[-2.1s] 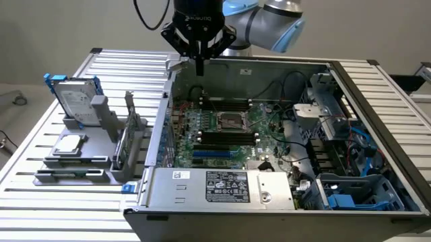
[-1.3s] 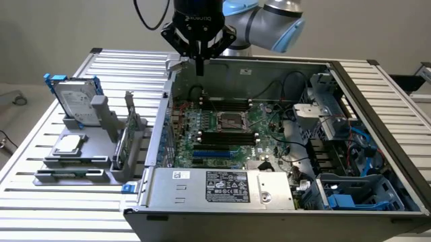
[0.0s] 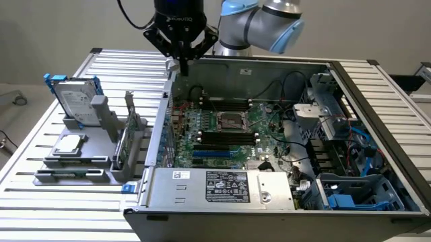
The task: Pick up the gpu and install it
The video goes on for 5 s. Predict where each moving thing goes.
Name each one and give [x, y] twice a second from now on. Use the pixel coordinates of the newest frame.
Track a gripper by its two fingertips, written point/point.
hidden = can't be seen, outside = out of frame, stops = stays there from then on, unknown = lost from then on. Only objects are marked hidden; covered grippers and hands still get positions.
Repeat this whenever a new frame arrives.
gripper: [183, 73]/[182, 73] [171, 75]/[171, 75] [160, 77]/[160, 77] [149, 79]/[149, 79] [138, 81]/[138, 81] [127, 83]/[127, 83] [119, 85]/[118, 85] [116, 86]/[115, 86] stops

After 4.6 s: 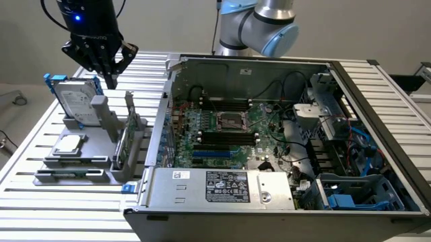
gripper: [113, 87]/[113, 87] [113, 87]/[113, 87] [114, 87]/[111, 87] [118, 87]/[108, 87] [119, 92]/[106, 91] [118, 98]/[104, 97] [118, 101]/[105, 100] [120, 103]/[107, 103] [122, 107]/[109, 107] [124, 110]/[111, 111] [125, 115]/[112, 115]

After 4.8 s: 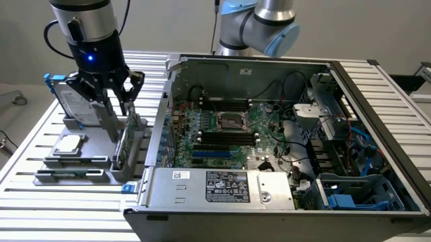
gripper: [125, 113]/[112, 113] [125, 117]/[112, 118] [125, 123]/[113, 123] [126, 126]/[114, 127] [127, 129]/[115, 129] [128, 132]/[116, 131] stops

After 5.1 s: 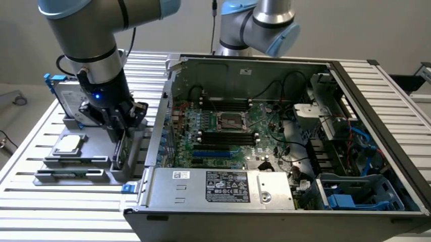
graphics card: [126, 136] [126, 136] [125, 136] [125, 136] [123, 132] [121, 127] [119, 118] [116, 108] [118, 100] [124, 92] [130, 84]
gripper: [130, 134]/[119, 134] [128, 134]/[121, 134] [128, 134]/[121, 134] [128, 133]/[121, 133] [126, 127]/[118, 126] [123, 119]/[115, 119] [122, 109]/[114, 109] [120, 99]/[111, 99] [118, 90]/[110, 90] [124, 81]/[115, 81] [133, 72]/[124, 71]

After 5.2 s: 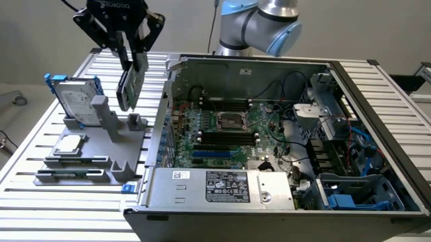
graphics card: [133, 81] [144, 79] [155, 78] [166, 79] [179, 83] [193, 87] [206, 90] [219, 94] [230, 98] [235, 100] [238, 101]
gripper: [137, 68]/[128, 67] [148, 65]/[139, 64] [160, 64]/[151, 64] [172, 65]/[163, 65] [185, 68]/[176, 68] [198, 73]/[189, 72] [210, 77]/[201, 77] [221, 82]/[213, 81] [233, 86]/[224, 85] [240, 90]/[232, 89] [240, 90]/[232, 89]

